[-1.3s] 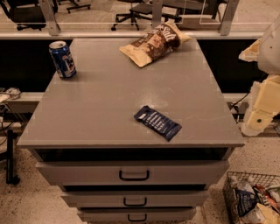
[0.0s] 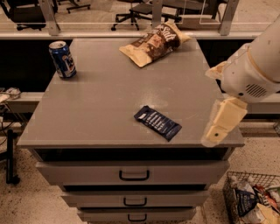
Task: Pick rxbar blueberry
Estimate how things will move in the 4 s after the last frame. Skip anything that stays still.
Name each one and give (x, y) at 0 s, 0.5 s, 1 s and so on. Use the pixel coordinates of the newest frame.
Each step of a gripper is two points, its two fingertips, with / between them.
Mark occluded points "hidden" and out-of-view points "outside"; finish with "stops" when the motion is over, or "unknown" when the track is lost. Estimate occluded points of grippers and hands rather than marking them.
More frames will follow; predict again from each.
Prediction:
dark blue rxbar blueberry snack bar: (158, 123) (158, 123) (158, 123) (158, 123) (158, 123) (158, 123) (159, 124) (159, 107) (158, 84)
robot gripper: (207, 143)/(207, 73) (182, 147)/(186, 81) (157, 150)/(166, 89) (150, 146)/(158, 95) (146, 139)/(154, 101) (146, 132)/(151, 107) (147, 126)/(149, 112) (148, 106)/(150, 93) (149, 80)/(150, 67)

